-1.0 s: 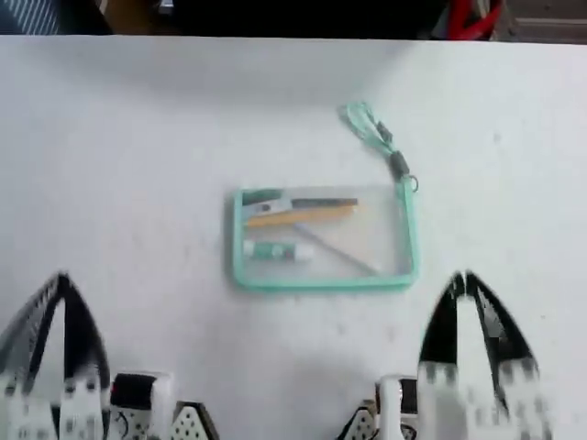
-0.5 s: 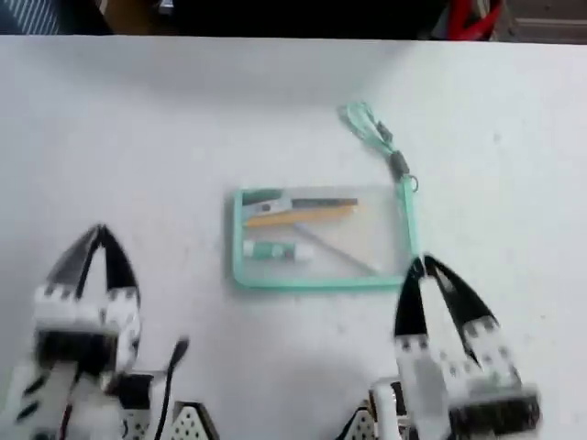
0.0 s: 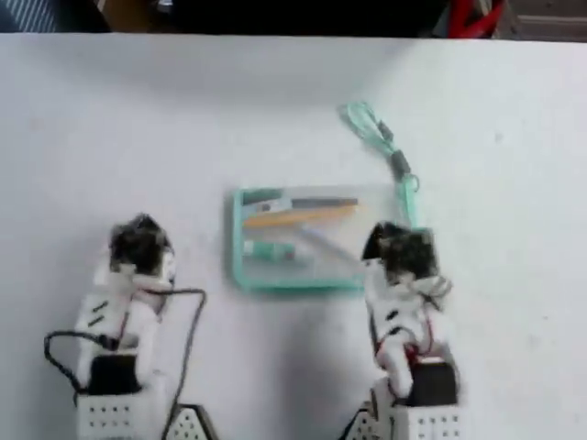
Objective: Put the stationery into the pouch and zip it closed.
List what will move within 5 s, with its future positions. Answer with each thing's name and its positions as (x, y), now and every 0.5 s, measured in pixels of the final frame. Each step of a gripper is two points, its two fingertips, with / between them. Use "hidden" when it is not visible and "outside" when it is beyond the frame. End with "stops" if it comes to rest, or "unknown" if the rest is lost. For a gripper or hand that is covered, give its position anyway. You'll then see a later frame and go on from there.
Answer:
left gripper: (140, 217)/(146, 217) (152, 283)/(156, 285) (154, 302)/(159, 304) stops
right gripper: (379, 225)/(388, 223) (360, 288)/(369, 285) (360, 307)/(369, 303) stops

